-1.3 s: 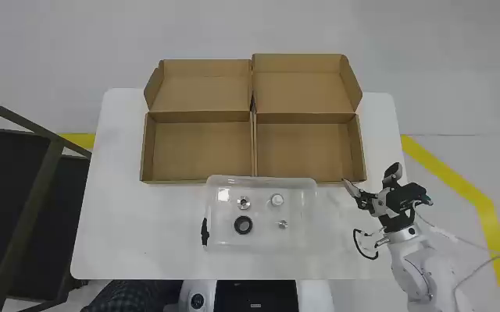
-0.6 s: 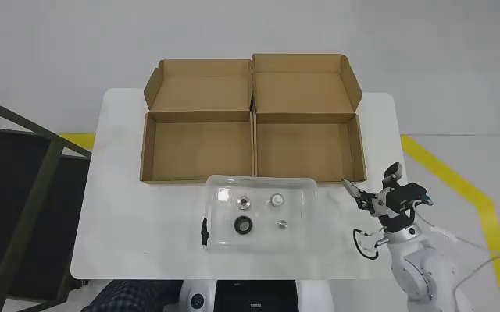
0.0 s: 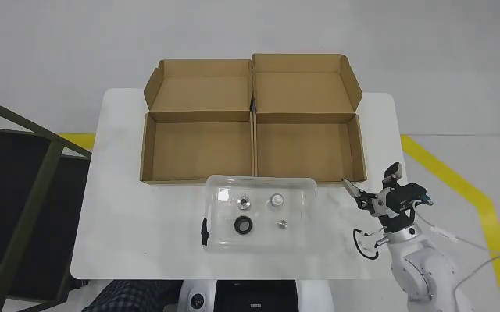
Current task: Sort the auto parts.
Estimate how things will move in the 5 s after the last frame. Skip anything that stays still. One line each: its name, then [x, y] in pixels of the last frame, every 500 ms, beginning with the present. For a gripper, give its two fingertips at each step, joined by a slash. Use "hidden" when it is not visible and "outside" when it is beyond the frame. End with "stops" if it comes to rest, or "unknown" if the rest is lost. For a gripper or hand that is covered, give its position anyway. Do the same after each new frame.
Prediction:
white spray bottle: [275, 202] [275, 202] [275, 202] [275, 202] [275, 202] [273, 204] [270, 202] [278, 183] [299, 155] [308, 142] [298, 144]
robot's right gripper: [340, 181]/[388, 162] [315, 192]/[359, 162] [271, 226]/[302, 178] [260, 233]/[286, 185] [261, 226]/[282, 187] [264, 208]/[272, 196] [258, 213]/[265, 198] [267, 188]/[274, 175] [290, 156]/[294, 146] [308, 141]/[310, 131] [288, 145]/[295, 136]

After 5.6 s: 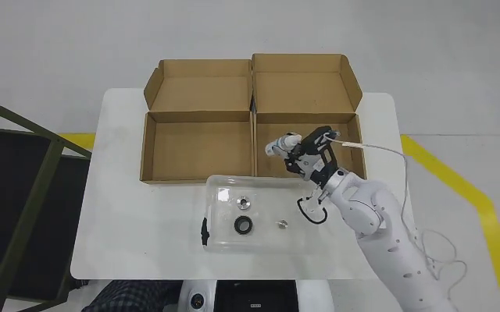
small bottle of yellow liquid: [282, 225] [282, 225] [282, 225] [282, 225] [282, 225] hidden hidden hidden hidden hidden [272, 211]
robot's right gripper: [273, 147]/[283, 139] [267, 146]/[277, 138] [265, 149]/[279, 138] [259, 157]/[294, 129] [257, 199]/[286, 152] [264, 237]/[283, 184] [273, 243]/[289, 191] [277, 237]/[286, 203] [279, 237]/[284, 212] [278, 226]/[279, 221] [273, 221]/[274, 215]

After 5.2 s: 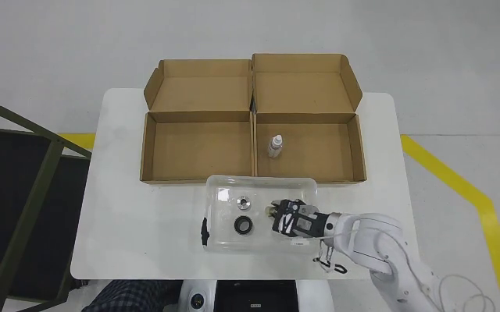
small bottle of yellow liquid: [272, 211] [265, 189] [269, 167] [284, 151] [289, 147] [279, 155] [284, 155] [292, 153] [301, 152] [302, 147] [297, 147]
robot's right gripper: [270, 214]/[272, 208] [261, 191]/[264, 185] [269, 168]/[271, 163] [287, 151]/[289, 145] [289, 150]/[292, 144] [278, 158]/[281, 152] [274, 160]/[278, 155] [290, 155]/[294, 151] [297, 150]/[301, 147] [296, 147]/[299, 144] [290, 151]/[299, 143]

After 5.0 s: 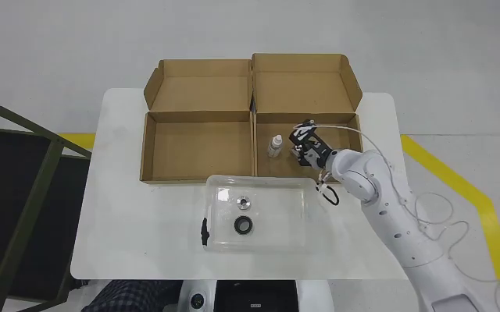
robot's right gripper: [290, 151]/[299, 143] [282, 158]/[310, 130] [274, 183]/[305, 141] [255, 222]/[277, 170] [245, 220]/[255, 191] [244, 215]/[251, 190] [244, 211]/[250, 189] [242, 214]/[247, 192] [239, 215]/[245, 194] [238, 212]/[242, 198] [235, 210]/[238, 195]

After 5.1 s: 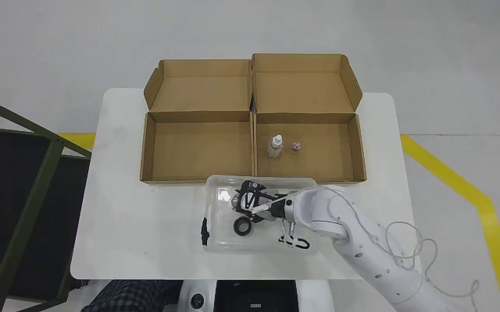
silver metal bushing: [238, 201] [237, 193] [252, 175] [267, 156] [269, 152] [259, 151] [244, 151] hidden hidden hidden hidden
robot's right gripper: [233, 209]/[237, 194] [231, 201]/[236, 184] [248, 174]/[255, 158] [256, 163]/[265, 147] [262, 158]/[270, 142] [242, 168]/[250, 153] [231, 161]/[240, 149] [226, 158]/[234, 146] [226, 160]/[234, 148] [223, 160]/[233, 146] [215, 169]/[226, 150]

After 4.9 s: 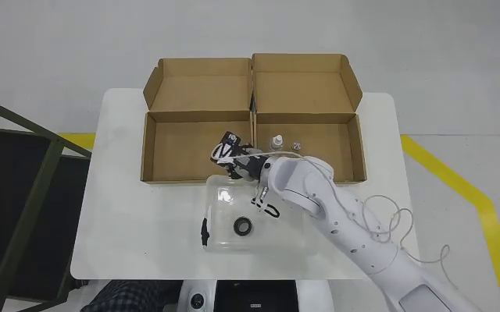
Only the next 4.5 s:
black ring seal: [243, 226] [243, 226] [243, 226] [243, 226] [243, 226] [242, 227] [237, 224] [236, 218] [241, 203] [246, 188]
robot's right gripper: [217, 163]/[227, 146] [216, 198]/[225, 173] [232, 226]/[238, 198] [243, 239]/[247, 211] [241, 250]/[244, 210] [237, 243]/[240, 209] [233, 237]/[236, 214] [231, 233]/[234, 209] [231, 221]/[236, 196] [235, 206]/[242, 181]

